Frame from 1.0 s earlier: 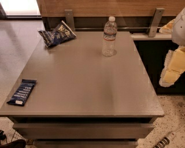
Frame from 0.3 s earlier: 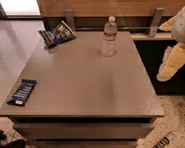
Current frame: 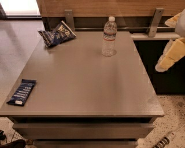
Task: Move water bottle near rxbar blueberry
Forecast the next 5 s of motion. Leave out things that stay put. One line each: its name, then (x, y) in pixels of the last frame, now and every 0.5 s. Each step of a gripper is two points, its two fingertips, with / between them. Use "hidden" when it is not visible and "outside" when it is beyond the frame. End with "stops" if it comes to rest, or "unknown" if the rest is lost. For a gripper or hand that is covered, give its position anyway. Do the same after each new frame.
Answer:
clear plastic water bottle: (110, 38) (110, 38) (110, 38) (110, 38) (110, 38) (110, 38) (110, 38) (109, 38) (109, 38) (106, 38) (105, 38)
robot gripper: (159, 69)/(166, 23) (145, 55)/(161, 17) (134, 50)/(154, 17) (125, 48)/(145, 21) (116, 46)/(136, 24) (109, 46)/(129, 26) (102, 46)/(122, 28) (100, 44)/(118, 29) (100, 40)/(113, 32) (99, 39)/(108, 33) (99, 39)/(106, 33)

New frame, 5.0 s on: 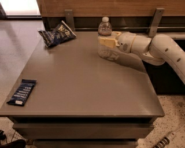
clear plastic water bottle: (105, 38) (102, 38) (97, 39) (84, 52) (71, 65) (60, 72) (48, 74) (43, 74) (41, 74) stops
robot gripper: (99, 39)/(106, 33) (95, 39)/(103, 33) (90, 41)/(99, 34) (77, 55)/(85, 46) (63, 68)/(71, 57) (51, 76)/(59, 63) (39, 79)/(46, 65) (35, 79)/(42, 65) (33, 79)/(39, 66) stops

